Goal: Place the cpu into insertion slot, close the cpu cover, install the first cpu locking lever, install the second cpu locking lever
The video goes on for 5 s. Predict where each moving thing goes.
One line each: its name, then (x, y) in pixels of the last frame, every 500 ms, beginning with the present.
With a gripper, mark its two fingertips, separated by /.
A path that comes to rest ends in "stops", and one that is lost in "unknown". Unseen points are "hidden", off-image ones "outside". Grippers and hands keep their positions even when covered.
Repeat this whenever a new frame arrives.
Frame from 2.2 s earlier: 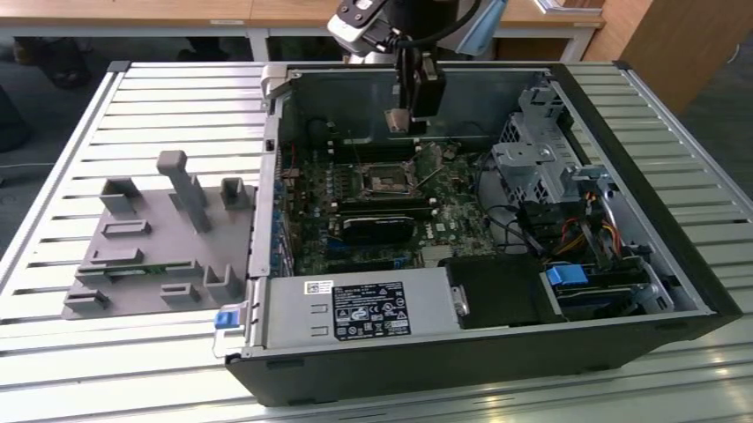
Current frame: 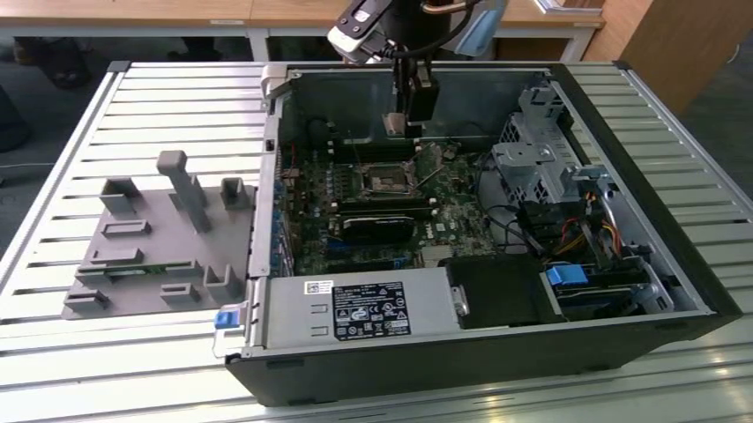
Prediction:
silver CPU chip: (404, 123) (403, 126) (402, 128) (402, 130) (402, 131) (401, 133) (401, 134) stops
gripper: (412, 140)/(406, 118) (411, 142)/(405, 121) (410, 144)/(404, 123) (410, 146)/(404, 125) (409, 148)/(403, 127) (409, 150)/(403, 128) (409, 151)/(403, 130) stops

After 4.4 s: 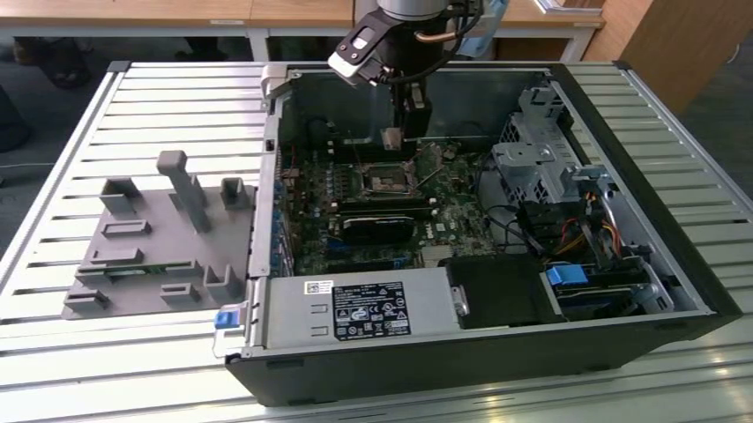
silver CPU chip: (401, 137) (400, 139) (400, 141) (400, 144) (399, 146) (398, 150) (397, 153) (397, 156) (396, 159) (395, 162) (393, 165)
gripper: (408, 154)/(402, 133) (408, 155)/(402, 134) (407, 157)/(402, 136) (406, 160)/(401, 139) (406, 163)/(401, 142) (405, 166)/(400, 145) (405, 169)/(400, 148) (404, 173)/(399, 152) (404, 175)/(399, 155) (403, 177)/(398, 156) (399, 180)/(395, 159)

